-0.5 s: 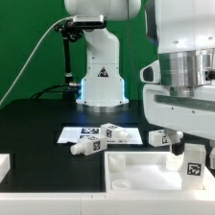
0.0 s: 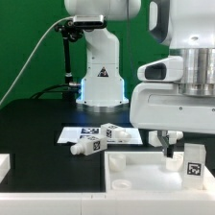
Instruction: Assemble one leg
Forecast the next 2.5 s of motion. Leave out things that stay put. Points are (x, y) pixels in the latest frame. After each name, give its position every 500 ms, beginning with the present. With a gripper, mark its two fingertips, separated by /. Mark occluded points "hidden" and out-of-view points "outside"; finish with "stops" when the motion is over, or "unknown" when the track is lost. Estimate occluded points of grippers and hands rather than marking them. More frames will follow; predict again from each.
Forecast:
gripper: (174, 157)/outside (185, 158)/(205, 161) (186, 157)/(200, 162) (191, 155)/(193, 161) (191, 156)/(190, 161) (197, 130)/(202, 140)

